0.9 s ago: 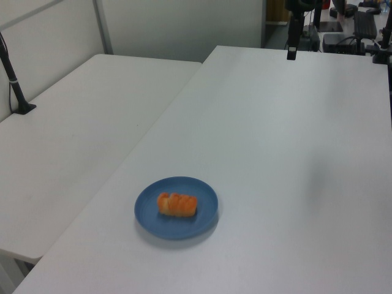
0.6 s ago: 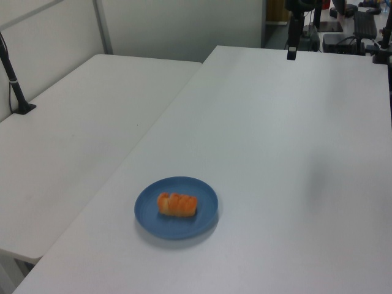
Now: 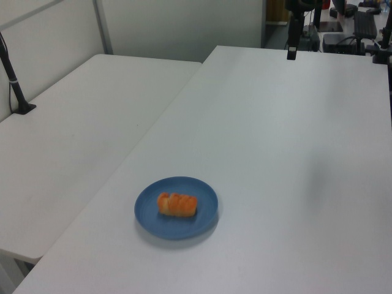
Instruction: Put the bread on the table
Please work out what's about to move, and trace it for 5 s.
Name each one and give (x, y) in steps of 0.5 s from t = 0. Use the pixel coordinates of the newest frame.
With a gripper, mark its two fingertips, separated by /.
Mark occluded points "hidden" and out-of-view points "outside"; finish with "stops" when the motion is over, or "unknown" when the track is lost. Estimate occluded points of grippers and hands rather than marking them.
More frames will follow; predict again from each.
golden bread roll: (177, 205) (177, 205) (177, 205) (177, 205) (177, 205) (177, 205) (177, 205) (177, 205) (176, 205) (174, 193) (180, 161)
gripper: (294, 49)/(291, 60) (293, 54)/(291, 66) (289, 80)/(290, 94) (262, 108)/(261, 124) (228, 132)/(224, 150) (205, 162)/(194, 181) (190, 176)/(179, 195) (191, 190)/(182, 211) (186, 202)/(184, 209) (184, 200)/(183, 203) (184, 159)/(182, 161)

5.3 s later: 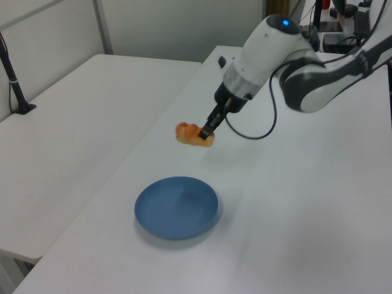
golden bread roll: (195, 135) (256, 112) (305, 96) (310, 106) (301, 115) (294, 128) (298, 128) stops
gripper: (205, 134)/(204, 136) (266, 106)/(265, 107) (314, 88)/(315, 89) (317, 102)/(317, 103) (306, 111)/(307, 113) (301, 129)/(302, 132) (308, 120)/(313, 131) (307, 96)/(310, 106) (311, 56)/(304, 63) (307, 53)/(299, 62) (291, 50)/(285, 59)

